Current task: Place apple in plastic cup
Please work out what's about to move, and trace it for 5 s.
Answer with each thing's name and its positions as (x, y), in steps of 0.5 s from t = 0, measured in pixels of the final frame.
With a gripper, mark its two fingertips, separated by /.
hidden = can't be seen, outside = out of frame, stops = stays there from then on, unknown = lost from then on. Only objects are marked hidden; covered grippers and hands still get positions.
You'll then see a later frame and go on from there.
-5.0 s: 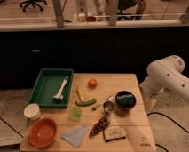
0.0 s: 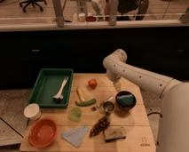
robot's right gripper: (118, 92)/(108, 78) (118, 91)/(107, 78) (118, 91)/(106, 79) (116, 91)/(104, 79) (114, 91)/(102, 80) (112, 91)/(99, 80) (110, 90)/(97, 80) (108, 90)/(94, 80) (106, 89)/(92, 80) (104, 89)/(90, 80) (104, 89)/(90, 81)

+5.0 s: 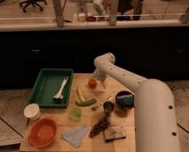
robot's right gripper: (104, 89)/(90, 81) (103, 90)/(89, 82) (103, 90)/(89, 82) (103, 90)/(89, 82) (103, 90)/(88, 83) (103, 91)/(88, 83) (103, 91)/(88, 84) (103, 91)/(88, 84) (102, 91)/(87, 84) (102, 92)/(86, 85) (101, 92)/(86, 85)

